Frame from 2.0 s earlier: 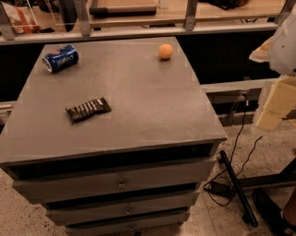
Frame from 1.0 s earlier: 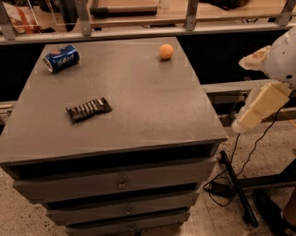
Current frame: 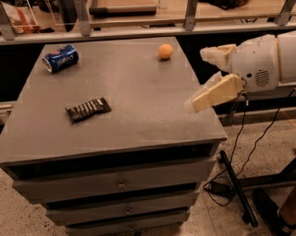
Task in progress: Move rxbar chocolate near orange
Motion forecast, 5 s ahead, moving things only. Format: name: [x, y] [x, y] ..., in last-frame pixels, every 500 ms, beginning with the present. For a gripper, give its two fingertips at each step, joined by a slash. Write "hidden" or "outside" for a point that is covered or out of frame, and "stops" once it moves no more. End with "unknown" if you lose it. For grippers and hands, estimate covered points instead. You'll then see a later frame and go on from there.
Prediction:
white robot gripper with yellow fingers: [187, 107]/[202, 53] [181, 109]/[196, 56] [162, 117]/[181, 67] [149, 121]/[169, 70] [135, 124]/[157, 74] [123, 127]/[146, 77] [114, 127]/[137, 79] [106, 123]/[127, 76] [102, 122]/[120, 76] [97, 120]/[114, 76] [95, 121]/[110, 78]

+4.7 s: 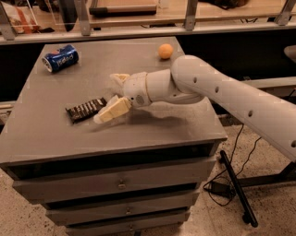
black rxbar chocolate bar: [88, 110] [88, 110] [88, 110] [88, 110] [88, 110] [88, 110] [87, 109] [88, 108] [95, 108] [114, 103] [134, 96]
white robot gripper with yellow fingers: [96, 120]/[111, 77] [95, 121]/[109, 78] [94, 122]/[107, 79] [93, 124]/[105, 80] [92, 124]/[102, 81] [88, 118]/[94, 87] [86, 113]/[89, 93] [87, 111]/[89, 96] [92, 110]/[96, 96] [110, 105]/[117, 92] [128, 98]/[138, 87]

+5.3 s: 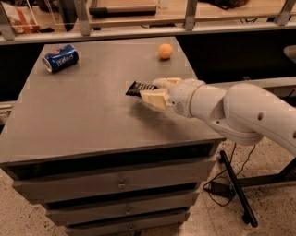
black rxbar chocolate bar: [148, 91] [152, 89] [160, 82] [170, 74] [179, 66] [180, 65] [180, 63] [181, 60] [180, 62] [181, 66] [181, 67]
white robot gripper with yellow fingers: [141, 94]/[154, 83] [145, 90]/[158, 80] [152, 83]/[166, 74] [161, 76]/[176, 67] [170, 68]/[186, 60] [170, 67]/[186, 59] [171, 65]/[186, 57] [172, 61]/[187, 54] [171, 62]/[186, 55] [170, 64]/[193, 53] [167, 68]/[202, 54]

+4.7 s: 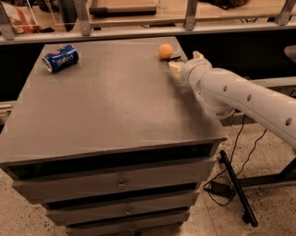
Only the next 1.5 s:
white robot gripper with yellow fingers: [169, 64]/[195, 53] [166, 70]/[205, 55] [163, 76]/[216, 58] [160, 80]/[222, 60]

